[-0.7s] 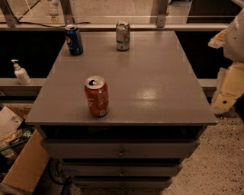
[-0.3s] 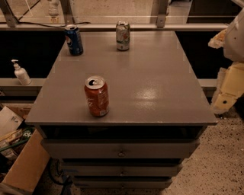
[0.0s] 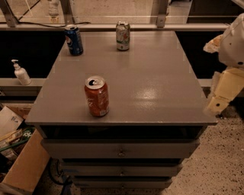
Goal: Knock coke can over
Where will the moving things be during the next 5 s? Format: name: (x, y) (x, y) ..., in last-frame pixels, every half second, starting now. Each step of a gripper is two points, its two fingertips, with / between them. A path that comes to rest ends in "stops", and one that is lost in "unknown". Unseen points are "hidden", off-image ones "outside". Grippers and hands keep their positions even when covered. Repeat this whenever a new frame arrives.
red coke can: (97, 96) (97, 96) (97, 96) (97, 96) (97, 96) (97, 96) (97, 96) (97, 96) (97, 96) (95, 95) (91, 91)
robot gripper: (208, 112)/(205, 48) (182, 118)/(185, 61) (160, 119)/(167, 68) (141, 119)/(151, 73) (136, 121)/(146, 75) (134, 123)/(146, 77) (126, 122)/(139, 78) (116, 118)/(130, 77) (105, 111)/(122, 71) (94, 103)/(114, 66) (86, 97)/(109, 64)

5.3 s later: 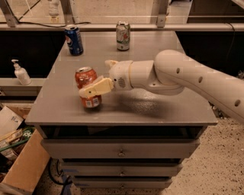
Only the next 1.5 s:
red coke can: (88, 87) (91, 77) (91, 74) (91, 75)
robot gripper: (81, 93)/(106, 62) (82, 88)/(108, 59) (86, 86)/(112, 57) (88, 85)/(115, 55)

